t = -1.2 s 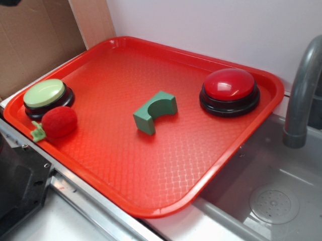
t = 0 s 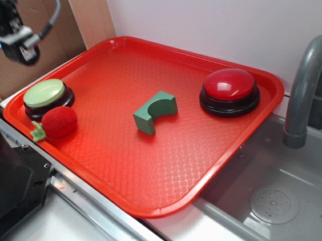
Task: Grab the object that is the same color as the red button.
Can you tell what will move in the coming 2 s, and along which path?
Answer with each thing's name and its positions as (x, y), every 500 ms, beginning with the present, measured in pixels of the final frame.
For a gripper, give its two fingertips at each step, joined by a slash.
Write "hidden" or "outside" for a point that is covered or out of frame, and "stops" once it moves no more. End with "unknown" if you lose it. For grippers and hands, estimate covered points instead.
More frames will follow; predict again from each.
red plush radish with green leaves: (56, 124) (56, 124) (56, 124) (53, 121) (46, 113)
robot's right gripper: (1, 49)/(30, 60) (19, 94)/(52, 104) (37, 121)/(69, 127) (51, 132)/(77, 135) (50, 123)/(72, 125)

